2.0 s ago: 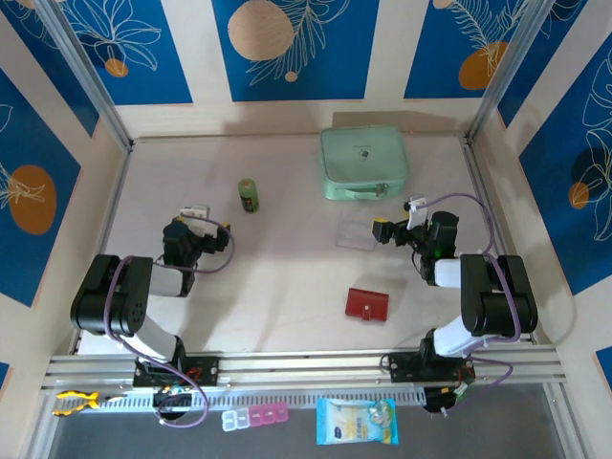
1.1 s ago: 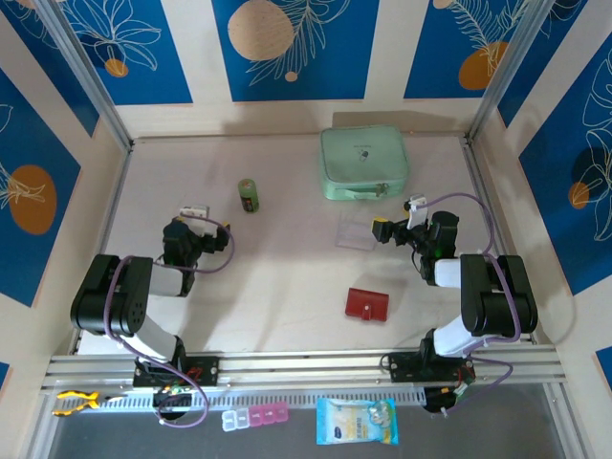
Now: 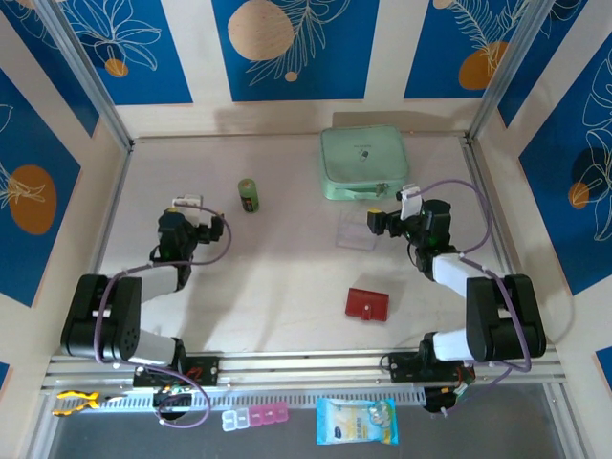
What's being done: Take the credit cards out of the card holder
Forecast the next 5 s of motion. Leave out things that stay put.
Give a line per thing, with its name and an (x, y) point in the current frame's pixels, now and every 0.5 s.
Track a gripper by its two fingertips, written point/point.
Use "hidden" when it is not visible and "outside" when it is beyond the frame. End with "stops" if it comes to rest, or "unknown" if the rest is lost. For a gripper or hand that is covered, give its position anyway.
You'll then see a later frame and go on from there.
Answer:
clear plastic tray: (357, 230) (357, 230) (357, 230) (357, 230) (357, 230) (356, 229) (349, 227) (326, 222) (318, 220) (309, 219) (304, 218)
robot's left gripper: (182, 208)/(215, 211) (179, 197)/(213, 194) (185, 208)/(219, 206) (184, 216)/(217, 216) stops
robot's right gripper: (385, 203)/(416, 200) (392, 208)/(417, 211) (389, 222)/(402, 226) (388, 227)/(396, 229) (385, 226)/(391, 227) (386, 226)/(389, 227) (383, 227)/(385, 228) (354, 215)/(356, 215) (329, 209)/(331, 209) (329, 211)/(333, 211) (328, 207)/(336, 207)

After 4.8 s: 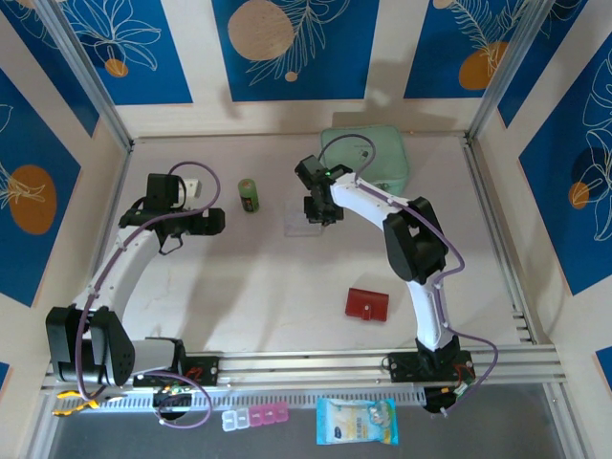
red card holder: (367, 305) (367, 305) (367, 305) (367, 305) (367, 302) (359, 294) (342, 290) (340, 291) (323, 290) (302, 289) (297, 298)
robot's right gripper: (328, 210)/(335, 210) (333, 220)/(344, 221) (333, 281)/(359, 284) (350, 306)/(383, 318) (360, 288)/(390, 305) (355, 275)/(385, 289) (334, 273)/(366, 279) (333, 276)/(362, 281) (328, 275)/(354, 278) (293, 274)/(318, 272) (288, 291)/(317, 283)

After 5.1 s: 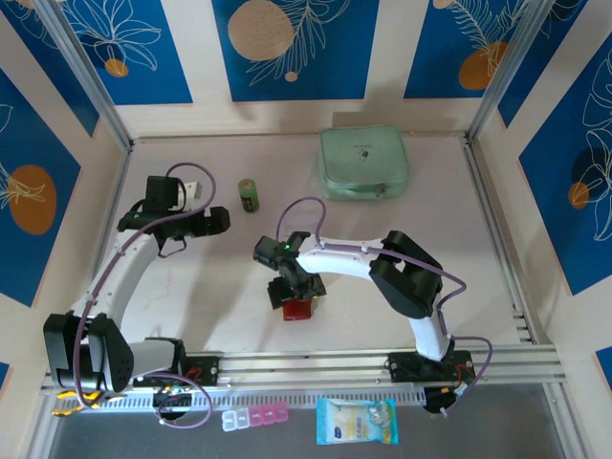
robot's left gripper: (195, 222)/(225, 217) (239, 253)/(259, 245) (284, 279)/(289, 277) (288, 297)/(288, 297) (288, 300)/(288, 300) (289, 300)/(289, 300) (289, 301)/(289, 301) (289, 301)/(289, 301) (285, 302)/(285, 302) stops
robot's right gripper: (288, 290)/(317, 282) (300, 278)/(329, 277) (312, 283)/(329, 284) (307, 283)/(320, 284) (304, 285)/(318, 284) (304, 287)/(316, 285) (308, 286)/(314, 285) (310, 285)/(312, 285) (314, 283)/(314, 283) (322, 284)/(327, 284) (323, 284)/(331, 284)

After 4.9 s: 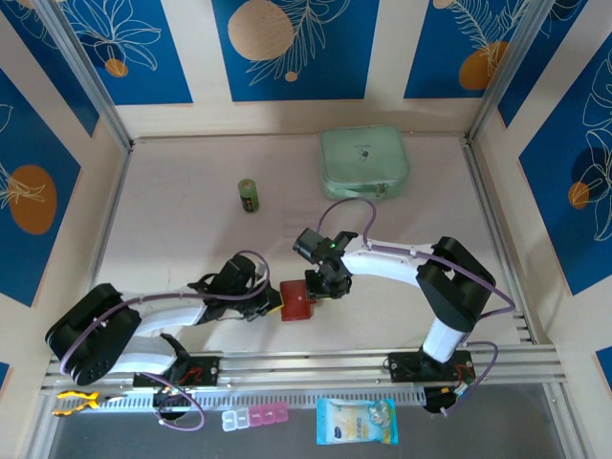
red card holder: (295, 300) (297, 300) (303, 299) (308, 297) (313, 290) (311, 284) (302, 281) (299, 280) (301, 280) (304, 280) (308, 281)
robot's left gripper: (284, 302)/(284, 302) (281, 305)/(282, 305) (282, 302)/(283, 301) (285, 291)/(288, 290) (291, 286)/(294, 285) (287, 282)/(290, 280) (277, 279)/(280, 278) (276, 285)/(279, 283) (278, 286)/(281, 285) (281, 291)/(284, 289) (287, 292)/(290, 291)
robot's right gripper: (322, 284)/(332, 283) (322, 285)/(326, 285) (324, 283)/(325, 283) (333, 277)/(334, 277) (338, 269)/(339, 269) (337, 265)/(338, 265) (321, 257)/(321, 257) (320, 253)/(320, 253) (332, 256)/(333, 256) (343, 266)/(343, 266) (348, 270)/(349, 270)

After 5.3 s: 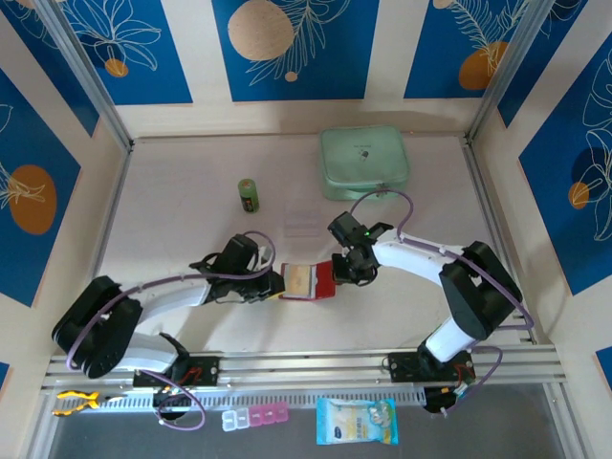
robot's left gripper: (285, 289)/(287, 288) (283, 284)/(285, 283) (289, 275)/(291, 275) (294, 278)/(295, 277) (295, 281)/(296, 281) stops
robot's right gripper: (352, 268)/(352, 268) (355, 262)/(362, 263) (343, 255)/(350, 256) (333, 272)/(339, 273) (334, 279)/(339, 279) (315, 268)/(321, 269) (314, 268)/(320, 269) (314, 269)/(318, 270) (315, 269)/(321, 270) (318, 268)/(324, 269) (320, 267)/(327, 268)

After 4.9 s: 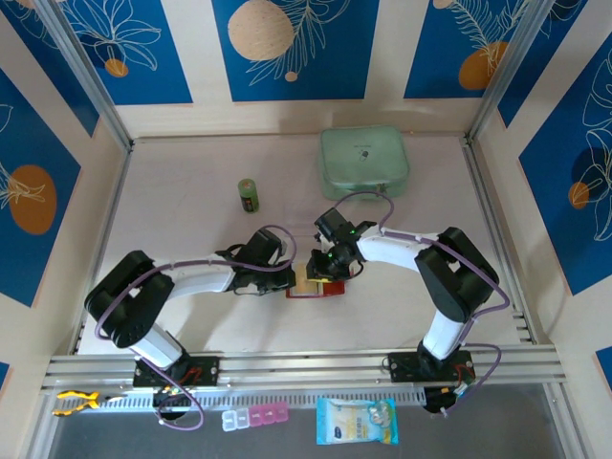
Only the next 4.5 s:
red card holder: (316, 279) (316, 279) (316, 279) (316, 279) (316, 279) (316, 279) (316, 279) (316, 279) (308, 288) (303, 294)
gold credit card: (306, 279) (306, 279) (306, 279) (306, 279) (306, 279) (306, 279) (307, 279) (309, 278) (305, 286) (300, 293)
robot's left gripper: (297, 282)/(297, 282) (296, 282)/(296, 282) (290, 284)/(290, 284) (299, 276)/(299, 276) (297, 278)/(297, 278) (297, 278)/(297, 278) (297, 278)/(297, 278) (296, 278)/(296, 278) (286, 287)/(286, 287) (277, 292)/(277, 292)

